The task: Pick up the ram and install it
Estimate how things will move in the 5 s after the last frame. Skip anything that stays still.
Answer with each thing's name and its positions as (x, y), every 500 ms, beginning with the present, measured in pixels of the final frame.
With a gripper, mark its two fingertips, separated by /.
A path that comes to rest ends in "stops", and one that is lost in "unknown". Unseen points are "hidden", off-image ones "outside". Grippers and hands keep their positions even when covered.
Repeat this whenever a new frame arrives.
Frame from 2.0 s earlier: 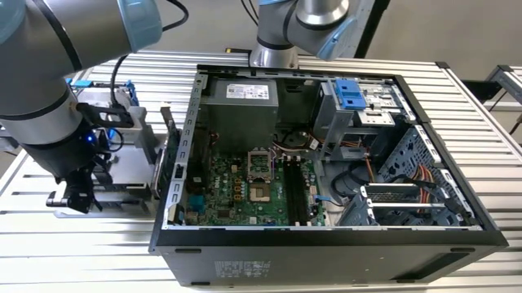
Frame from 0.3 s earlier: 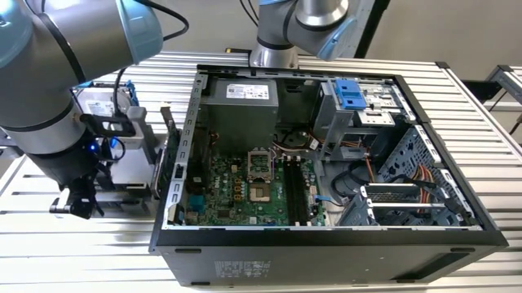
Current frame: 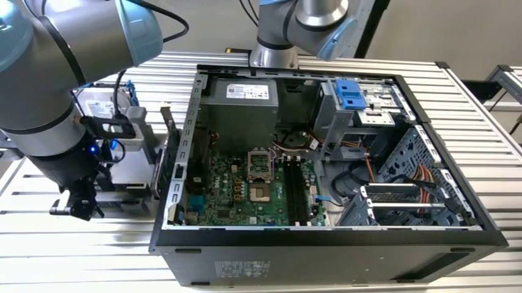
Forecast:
gripper: (109, 179)/(92, 224) (110, 181)/(92, 225) (110, 183)/(93, 227) (110, 183)/(93, 227) (110, 182)/(93, 226) (111, 183)/(94, 227) (111, 183)/(94, 227) (111, 183)/(94, 227) (105, 207)/(105, 207) stops

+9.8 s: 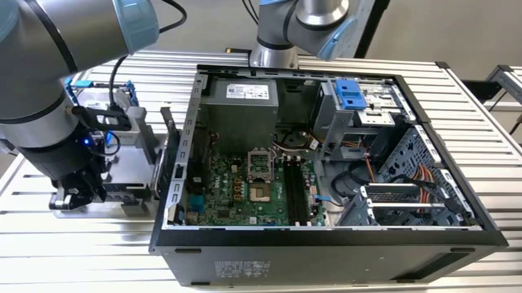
RAM stick: (99, 197) (98, 196) (98, 196) (97, 195) (96, 194) (95, 193) (94, 192) (93, 191) (92, 190) (91, 188) (89, 186)
gripper: (99, 199)/(99, 199) (99, 199)/(99, 199) (99, 198)/(99, 198) (98, 197)/(98, 197) (97, 196)/(97, 196) (96, 195)/(96, 195) (95, 193)/(95, 193) (94, 192)/(94, 192) (93, 191)/(93, 191) stops

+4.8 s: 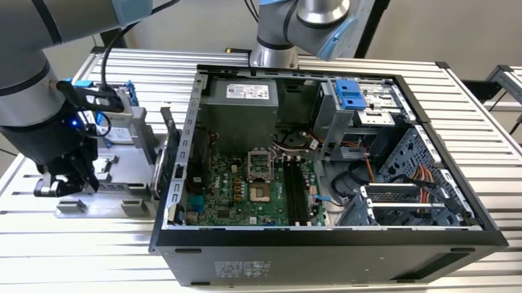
RAM stick: (90, 187) (88, 185) (87, 184) (85, 182) (83, 180) (82, 178) (80, 176) (78, 174) (77, 172) (75, 170) (73, 168)
gripper: (91, 189)/(91, 189) (90, 187)/(90, 187) (89, 185)/(89, 185) (87, 183)/(87, 183) (86, 181)/(86, 181) (84, 179)/(84, 179) (83, 177)/(83, 177) (82, 176)/(82, 176) (80, 174)/(80, 174) (79, 172)/(79, 172) (77, 169)/(77, 169)

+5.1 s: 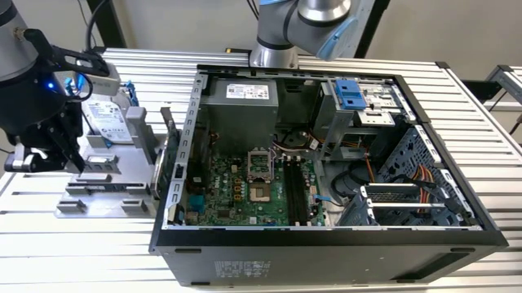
RAM stick: (73, 168) (70, 165) (68, 162) (66, 159) (64, 156) (62, 153) (59, 149) (56, 145) (52, 141) (50, 138) (47, 136)
gripper: (77, 169)/(77, 169) (75, 166)/(75, 166) (73, 164)/(73, 164) (70, 161)/(70, 161) (68, 158)/(68, 158) (66, 155)/(66, 155) (65, 151)/(65, 151) (63, 147)/(63, 147) (61, 143)/(61, 143) (58, 139)/(58, 139) (56, 137)/(56, 137)

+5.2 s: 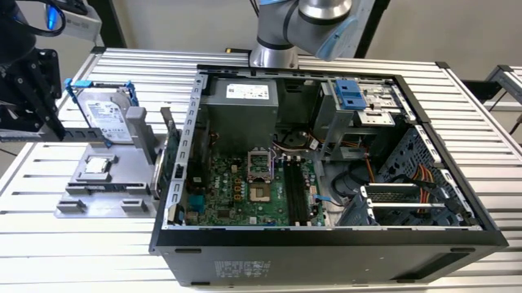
RAM stick: (47, 135) (47, 135) (48, 135) (53, 134) (59, 134) (66, 134) (73, 134) (79, 134) (86, 134) (93, 134) (98, 134)
gripper: (56, 136)/(56, 136) (56, 136)/(56, 136) (57, 136)/(57, 136) (61, 136)/(61, 136) (66, 136)/(66, 136) (73, 136)/(73, 136) (78, 136)/(78, 136) (84, 136)/(84, 136) (91, 136)/(91, 136) (98, 136)/(98, 136) (105, 136)/(105, 136)

